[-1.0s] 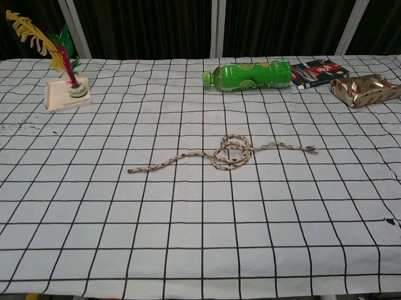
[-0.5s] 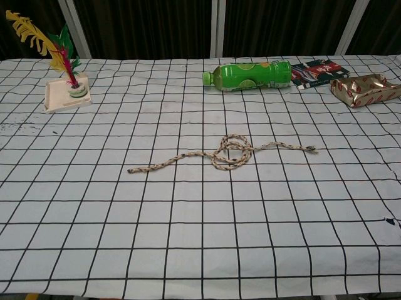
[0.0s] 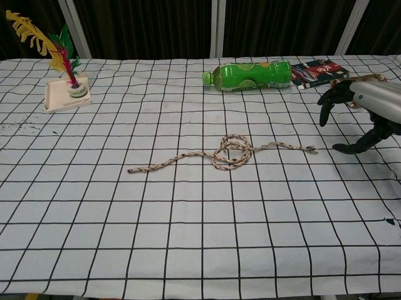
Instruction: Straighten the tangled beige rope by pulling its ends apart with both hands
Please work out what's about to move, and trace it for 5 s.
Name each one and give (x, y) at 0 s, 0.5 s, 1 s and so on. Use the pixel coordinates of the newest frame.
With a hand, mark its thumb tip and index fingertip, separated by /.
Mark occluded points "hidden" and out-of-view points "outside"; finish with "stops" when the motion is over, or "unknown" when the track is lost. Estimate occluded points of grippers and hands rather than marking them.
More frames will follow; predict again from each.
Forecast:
left robot hand: outside outside outside outside (0, 94)/(24, 73) (78, 134)/(91, 114) (142, 164)/(143, 149) (154, 169)/(149, 158) (155, 171)/(148, 164) (153, 171)/(147, 166) (149, 165)/(144, 162)
right robot hand: (333, 147)/(322, 126) (297, 149)/(292, 139) (290, 147)/(287, 143) (292, 140)/(289, 139) (288, 119)/(284, 118) (289, 114)/(286, 113) (292, 118)/(288, 117) (293, 120)/(290, 119) (292, 121)/(289, 120) (291, 123)/(288, 122) (294, 122)/(291, 120)

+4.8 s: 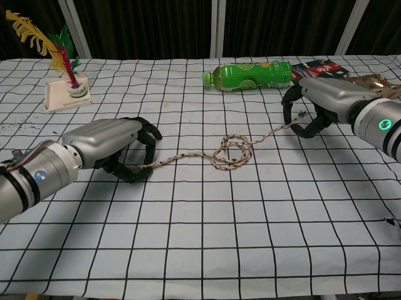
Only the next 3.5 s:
beige braided rope: (226, 150) (226, 147) (223, 143) (215, 139) (212, 147) (211, 152) stops
left robot hand: (152, 169)/(147, 166) (145, 160)/(140, 157) (118, 141)/(114, 138) (57, 109)/(53, 106) (41, 119)/(37, 116) (38, 134)/(33, 132) (34, 141)/(30, 138) (32, 142)/(39, 135)
right robot hand: (291, 125)/(288, 124) (300, 116)/(297, 115) (321, 103)/(318, 101) (368, 83)/(364, 81) (394, 101)/(391, 99) (394, 126)/(390, 124) (390, 139)/(386, 137) (390, 148)/(380, 136)

